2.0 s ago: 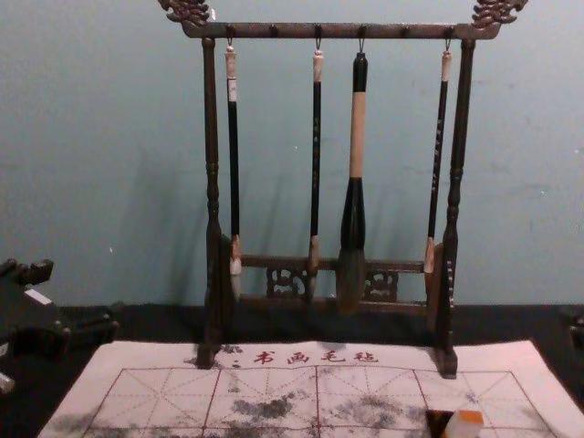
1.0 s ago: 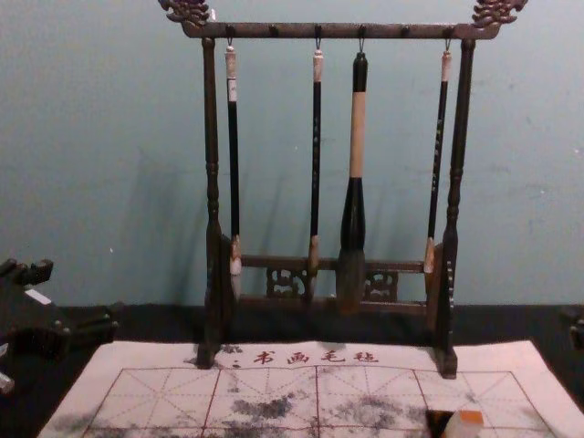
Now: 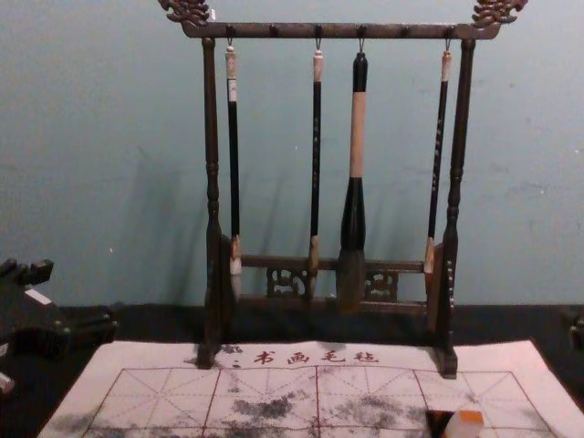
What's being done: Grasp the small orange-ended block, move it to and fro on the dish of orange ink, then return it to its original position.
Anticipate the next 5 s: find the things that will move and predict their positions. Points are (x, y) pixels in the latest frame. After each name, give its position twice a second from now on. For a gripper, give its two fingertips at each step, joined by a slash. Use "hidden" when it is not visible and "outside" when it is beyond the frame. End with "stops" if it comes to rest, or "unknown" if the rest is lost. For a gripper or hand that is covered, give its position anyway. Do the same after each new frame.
small orange-ended block: (463, 430) (463, 430) (463, 430) (463, 430) (463, 430) (463, 430) (463, 430) (462, 428) (461, 425) (438, 406) (409, 384)
robot's right gripper: (567, 312)/outside (550, 336)/outside outside/(544, 358) outside/(481, 375) outside/(461, 364) outside/(454, 369) outside/(453, 370) (447, 431)/(450, 385) (453, 413)/(454, 400) (452, 388)/(454, 376) (460, 331)/(461, 320)

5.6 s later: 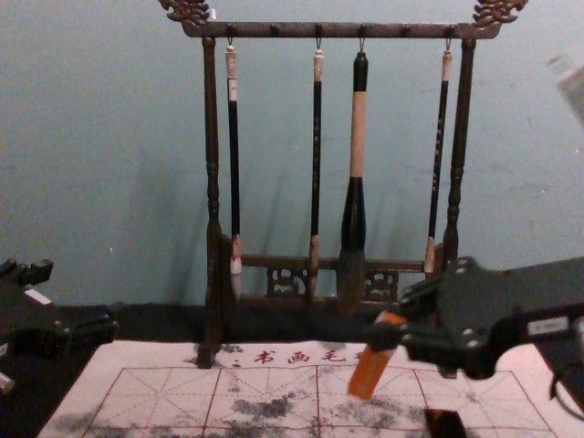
small orange-ended block: (375, 357) (334, 403) (320, 416) (321, 419) (326, 422) (340, 422) (342, 428) (344, 433) (324, 434) (301, 428) (301, 426)
robot's right gripper: (371, 329)/(372, 318) (321, 387)/(322, 375) (306, 399)/(307, 388) (307, 401)/(309, 390) (314, 406)/(315, 395) (327, 406)/(328, 394) (340, 419)/(341, 407) outside/(329, 429) outside/(304, 431) (283, 429)/(284, 416) (285, 420)/(286, 407)

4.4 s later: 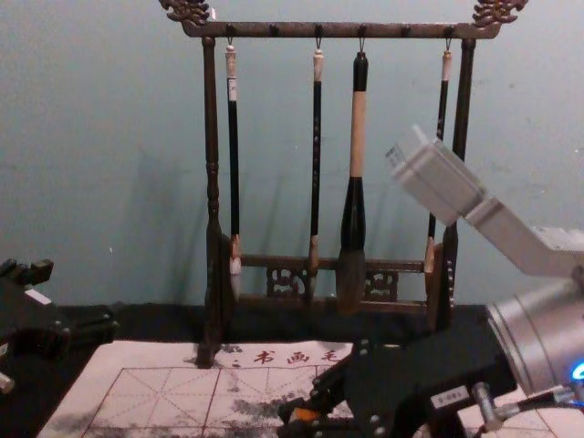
small orange-ended block: (301, 429) (298, 426) (312, 424) (334, 421) (353, 424) (360, 428) (348, 432) (339, 432) (331, 430) (323, 427) (333, 426)
robot's right gripper: (285, 430)/(285, 417) (283, 423)/(284, 410) (298, 409)/(299, 397) (324, 404)/(325, 392) (340, 411)/(340, 398) (350, 425)/(349, 412) outside/(340, 433) outside/(309, 429) (295, 436)/(295, 423) (297, 423)/(297, 410) (318, 413)/(318, 400)

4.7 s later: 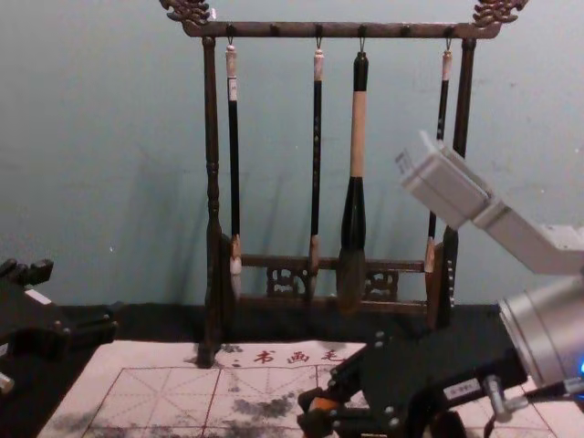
small orange-ended block: (320, 426) (341, 425) (359, 426) (350, 431) (327, 434) (319, 432) (323, 429) (328, 425) (335, 422) (350, 381) (415, 343)
robot's right gripper: (303, 420)/(303, 407) (328, 411)/(328, 398) (346, 416)/(346, 403) outside/(335, 425) outside/(301, 432) outside/(288, 424) (294, 424)/(294, 410) (314, 416)/(314, 403) (324, 411)/(324, 398) (333, 362)/(333, 349) (411, 311)/(410, 298)

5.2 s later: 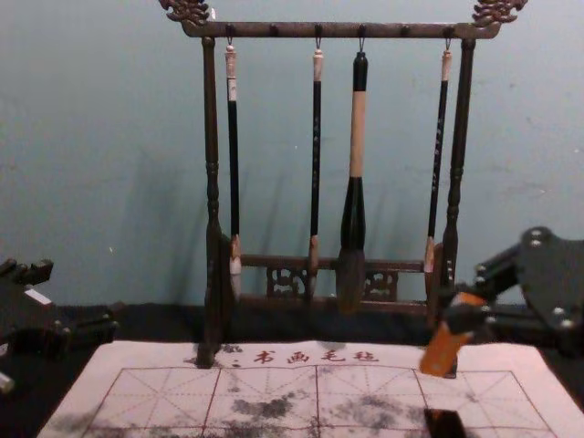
small orange-ended block: (452, 335) (480, 370) (462, 382) (459, 388) (458, 403) (457, 413) (457, 420) (457, 427) (462, 429) stops
robot's right gripper: (449, 314)/(448, 301) (474, 349)/(472, 336) (456, 361)/(455, 349) (452, 366)/(451, 354) (449, 383)/(448, 370) (446, 408)/(445, 395) (445, 412)/(444, 399) (443, 424)/(440, 389) outside/(438, 370) (426, 356)/(436, 283) (487, 281)/(543, 238)

